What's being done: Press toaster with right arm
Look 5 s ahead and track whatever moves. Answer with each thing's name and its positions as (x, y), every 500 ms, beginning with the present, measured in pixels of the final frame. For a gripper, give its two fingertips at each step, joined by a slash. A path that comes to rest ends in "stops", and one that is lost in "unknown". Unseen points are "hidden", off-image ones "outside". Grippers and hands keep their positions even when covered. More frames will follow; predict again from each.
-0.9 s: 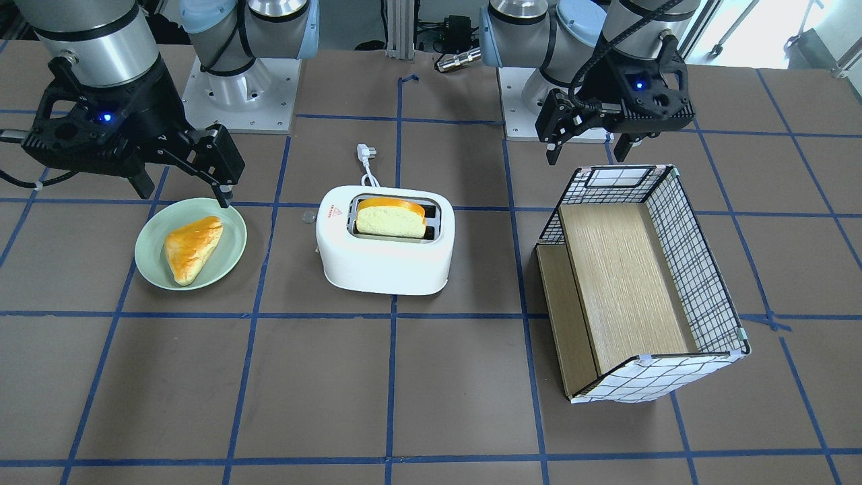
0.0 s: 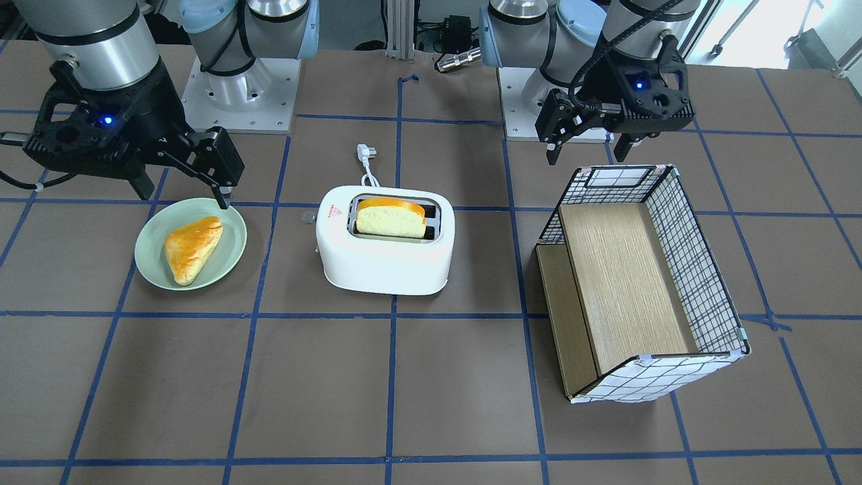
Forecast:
robot's right gripper: (225, 206)/(154, 197) (221, 201)/(166, 194) (227, 181)/(227, 181) (265, 185)/(265, 185) (289, 202)/(288, 202) (298, 205)/(298, 205) (306, 214)/(306, 214) (306, 216)/(306, 216) (307, 219)/(307, 219) (309, 226)/(308, 226) (309, 230)/(309, 230)

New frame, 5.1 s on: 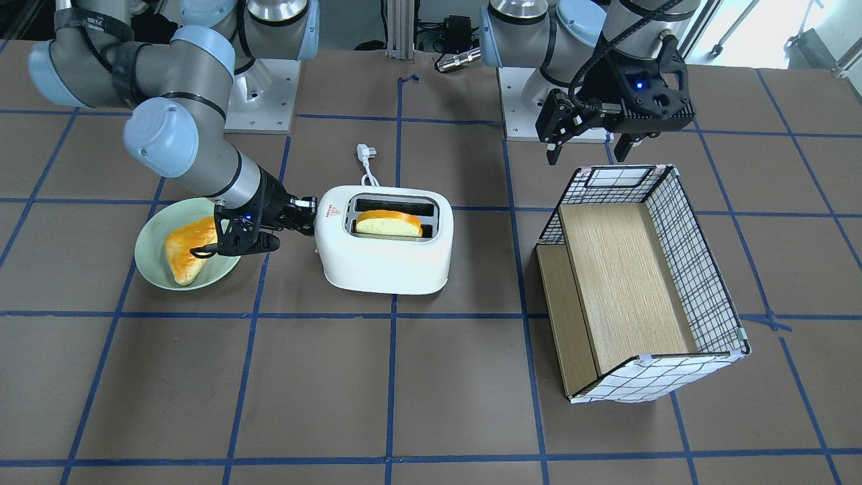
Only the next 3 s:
robot's right gripper: (309, 230)/(309, 230) (305, 230)/(304, 230) (290, 222)/(290, 222) (257, 205)/(256, 205) (204, 187)/(199, 187) (212, 203)/(145, 198) (204, 202)/(128, 195)

